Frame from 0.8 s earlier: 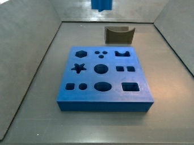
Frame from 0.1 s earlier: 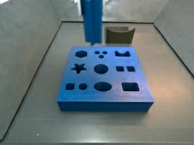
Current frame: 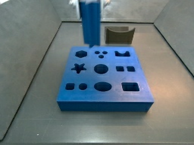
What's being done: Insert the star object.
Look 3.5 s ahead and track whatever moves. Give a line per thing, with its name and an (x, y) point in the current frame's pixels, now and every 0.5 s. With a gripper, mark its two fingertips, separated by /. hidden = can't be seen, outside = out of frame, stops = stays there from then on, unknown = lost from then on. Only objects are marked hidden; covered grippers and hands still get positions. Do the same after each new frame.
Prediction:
blue star peg: (91, 24) (83, 41) (81, 53) (79, 54) (77, 55) (74, 58) (74, 62) (73, 66)
blue board with shaped holes: (104, 78) (104, 78) (104, 78) (104, 78) (104, 78) (100, 78) (99, 78) (98, 78)
gripper: (97, 18)/(81, 19) (90, 37)/(75, 37) (87, 48)/(73, 47) (84, 51)/(70, 51) (83, 49)/(69, 50) (80, 53)/(66, 55) (79, 58)/(66, 60) (78, 63)/(65, 64)

